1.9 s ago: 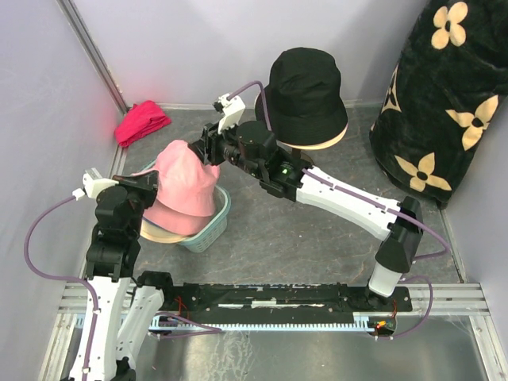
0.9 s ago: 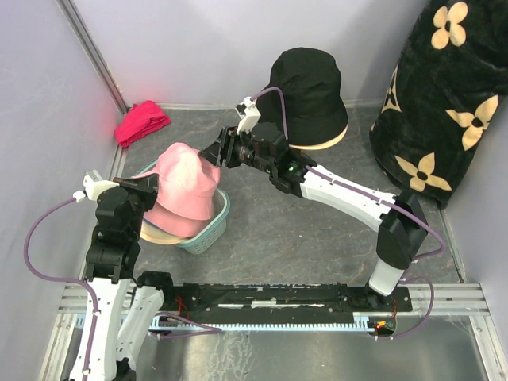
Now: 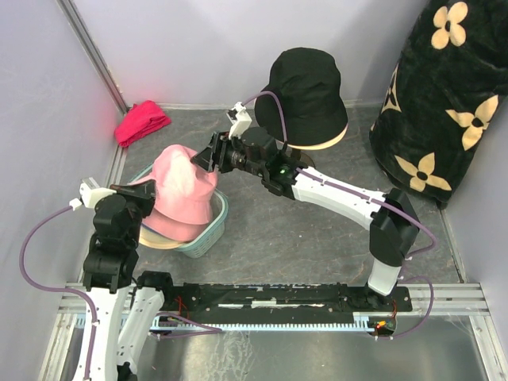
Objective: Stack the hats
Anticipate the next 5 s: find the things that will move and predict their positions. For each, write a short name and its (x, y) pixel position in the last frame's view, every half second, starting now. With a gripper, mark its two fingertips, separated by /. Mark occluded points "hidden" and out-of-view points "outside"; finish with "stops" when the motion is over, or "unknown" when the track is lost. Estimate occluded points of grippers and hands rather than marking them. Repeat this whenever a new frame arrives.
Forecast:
plain pink bucket hat: (180, 185) (179, 188) (179, 190) (179, 189) (181, 188) (179, 178) (180, 170) (192, 142) (191, 112) (202, 80) (240, 51)
robot's left gripper: (151, 180)/(151, 180) (149, 185)/(149, 185) (149, 186)/(149, 186) (149, 186)/(149, 186) (148, 188)/(151, 177) (145, 184)/(148, 174) (145, 180)/(148, 170) (143, 175)/(147, 165) (142, 172)/(145, 161) (142, 168)/(145, 158) (146, 164)/(149, 154)
robot's right gripper: (193, 159)/(206, 157) (190, 164)/(204, 161) (189, 165)/(206, 161) (197, 164)/(197, 164) (202, 157)/(202, 157) (197, 136)/(197, 136) (198, 131)/(198, 131) (193, 105)/(193, 105) (193, 71)/(193, 71) (205, 29)/(205, 29) outside

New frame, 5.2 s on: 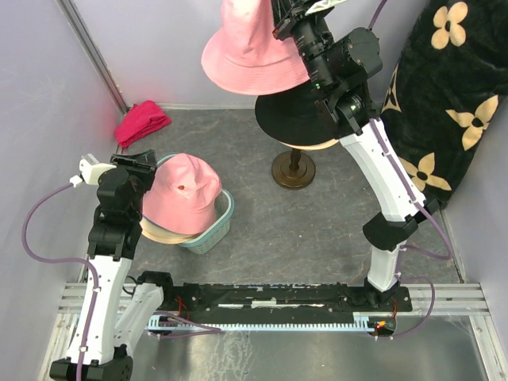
plain pink bucket hat: (259, 42) (276, 49) (291, 57) (298, 62) (300, 76) (301, 82) stops
robot's left gripper: (147, 162)/(151, 151) (145, 147)/(149, 135) (143, 125)/(147, 113) (166, 97)/(172, 85) (205, 75)/(212, 63) (232, 72)/(240, 62) (242, 75)/(250, 65) (244, 89)/(251, 79) (244, 93)/(249, 82) (246, 86)/(249, 76) (250, 90)/(252, 80)
robot's right gripper: outside outside outside (314, 8)/(314, 8) (308, 30)/(308, 30) (314, 39)/(314, 39) (314, 47)/(318, 47) (314, 49)/(329, 50) (371, 66)/(382, 75) (378, 84)/(379, 95) (370, 78)/(368, 89)

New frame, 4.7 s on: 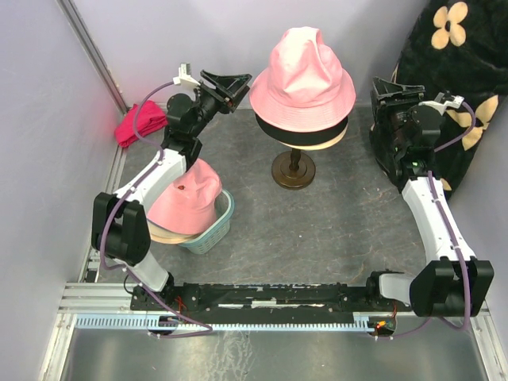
plain pink bucket hat: (302, 83) (302, 83) (302, 83) (302, 83) (303, 83) (303, 85) (302, 89) (302, 93) stops
robot's left gripper: (248, 86)/(250, 76) (250, 91)/(252, 80) (256, 94)/(258, 83) (258, 92)/(260, 82) (258, 88)/(259, 81) (258, 84)/(258, 84) (260, 94)/(260, 94) (260, 98)/(260, 98) (260, 101)/(260, 101) stops
robot's right gripper: (374, 79)/(373, 90) (366, 79)/(364, 90) (360, 77)/(358, 88) (349, 73)/(346, 83) (347, 72)/(346, 76) (345, 79)/(345, 79) (343, 88)/(343, 88) (341, 93)/(341, 93) (341, 95)/(341, 95) (340, 95)/(340, 95) (345, 94)/(344, 102)

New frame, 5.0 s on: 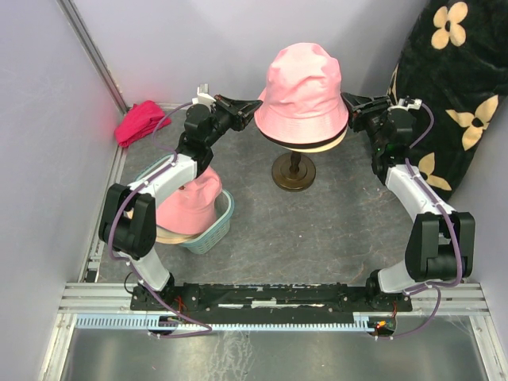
robot's right gripper: (344, 94)/(343, 101) (366, 95)/(366, 104) (357, 116)/(357, 126) (345, 119)/(345, 128) (345, 123)/(345, 132) (347, 122)/(348, 131) (341, 117)/(342, 126) (335, 124)/(335, 129) (341, 118)/(339, 123) (339, 122)/(339, 122) (338, 127)/(338, 127)

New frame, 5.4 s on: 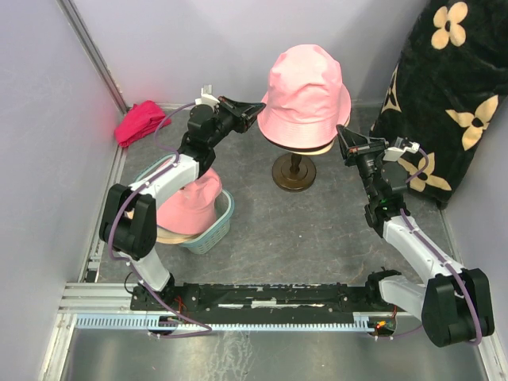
robot's right gripper: (337, 128)/(337, 128) (337, 128)/(337, 128) (338, 126)/(338, 131) (359, 118)/(361, 126) (358, 92)/(358, 101) (352, 83)/(352, 92) (348, 81)/(347, 90) (344, 83)/(343, 88) (340, 93)/(340, 93) (336, 98)/(336, 98) (332, 102)/(332, 102)

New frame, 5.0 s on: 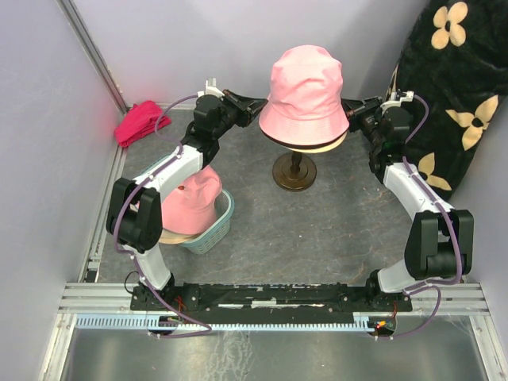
robot's left gripper: (266, 102)/(266, 102) (269, 103)/(269, 103) (265, 114)/(267, 110) (257, 114)/(261, 105) (247, 109)/(252, 99) (210, 86)/(216, 73) (151, 111)/(154, 96) (112, 156)/(115, 139) (111, 189)/(115, 170) (114, 201)/(118, 183) (115, 202)/(120, 184)
robot's right gripper: (332, 101)/(332, 101) (332, 103)/(332, 103) (334, 105)/(334, 106) (338, 111)/(342, 120) (356, 103)/(361, 113) (381, 58)/(389, 68) (286, 40)/(298, 38) (191, 142)/(204, 135) (188, 166)/(201, 158) (189, 169)/(201, 164) (191, 164)/(193, 163)

